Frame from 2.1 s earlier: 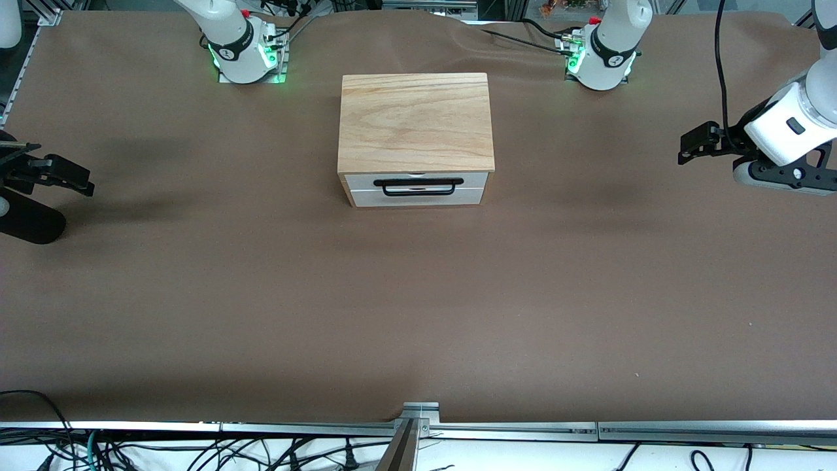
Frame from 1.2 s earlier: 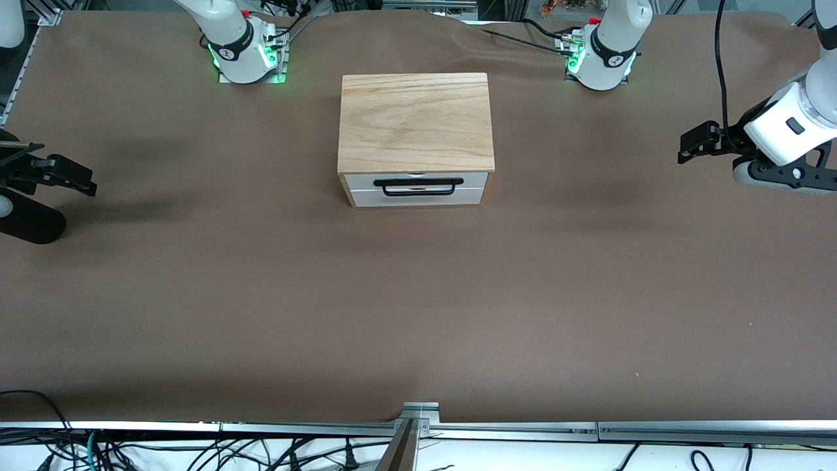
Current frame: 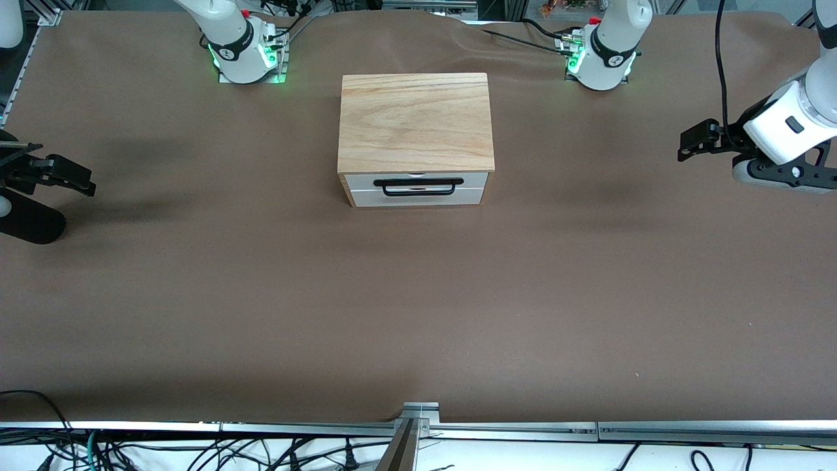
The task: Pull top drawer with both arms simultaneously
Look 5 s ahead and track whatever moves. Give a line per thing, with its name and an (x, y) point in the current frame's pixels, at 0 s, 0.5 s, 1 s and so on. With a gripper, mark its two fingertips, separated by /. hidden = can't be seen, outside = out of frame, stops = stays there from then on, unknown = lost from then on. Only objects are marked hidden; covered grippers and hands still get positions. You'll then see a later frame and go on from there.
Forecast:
robot's left gripper: (681, 155)/(731, 163) (681, 155)/(731, 162) (676, 163)/(726, 169) (617, 207)/(656, 212) (554, 213)/(580, 222) (503, 210)/(516, 227) (459, 198)/(462, 219) (447, 185)/(447, 203) (442, 185)/(443, 197) (440, 185)/(440, 189) (440, 185)/(440, 189)
robot's right gripper: (36, 189)/(91, 191) (39, 183)/(94, 185) (55, 185)/(107, 186) (121, 198)/(163, 195) (198, 215)/(222, 212) (260, 238)/(269, 231) (314, 234)/(316, 222) (356, 221)/(355, 205) (374, 207)/(373, 189) (393, 197)/(393, 178) (394, 199)/(394, 180)

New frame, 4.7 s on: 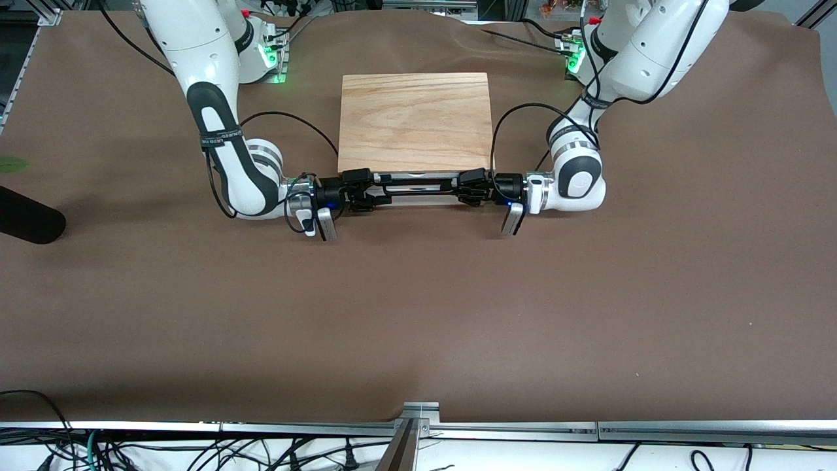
robot's right gripper: (393, 198)/(393, 178) (394, 202)/(394, 184) (395, 203)/(395, 186) (396, 202)/(396, 187) (397, 200)/(397, 188) (398, 199)/(398, 190) (401, 196)/(401, 187) (402, 193)/(402, 189) (402, 193)/(402, 189) (403, 197)/(403, 194) (403, 206)/(404, 203)

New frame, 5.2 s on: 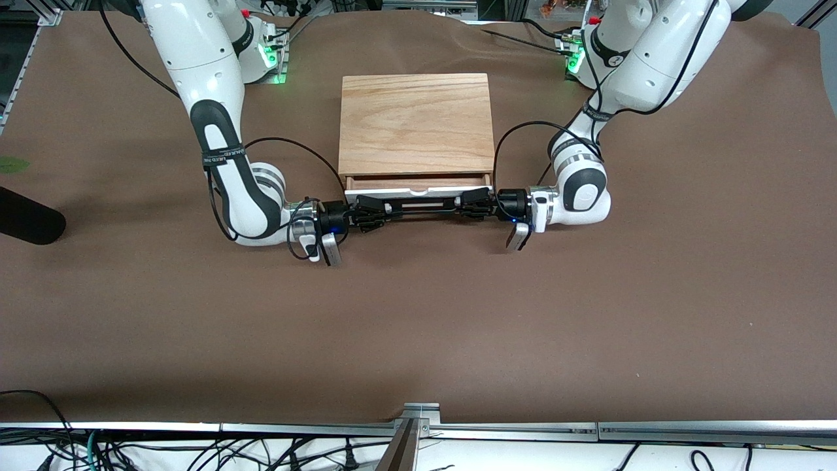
wooden drawer with white front and black handle: (418, 154) (420, 167) (420, 179) (421, 189) (422, 196) stops
robot's left gripper: (443, 204)/(443, 207) (445, 216)/(445, 219) (446, 229)/(446, 232) (448, 236)/(448, 239) (449, 245)/(449, 247) (452, 247)/(452, 249) (487, 255)/(486, 261) (549, 250)/(556, 262) (611, 206)/(640, 222) (663, 160)/(709, 174) (701, 153)/(757, 165)
robot's right gripper: (404, 212)/(404, 208) (405, 224)/(405, 221) (406, 238)/(406, 235) (407, 246)/(407, 243) (408, 254)/(408, 251) (373, 287)/(374, 277) (336, 290)/(340, 275) (253, 281)/(273, 267) (149, 271)/(190, 260) (57, 259)/(112, 253) outside/(39, 214)

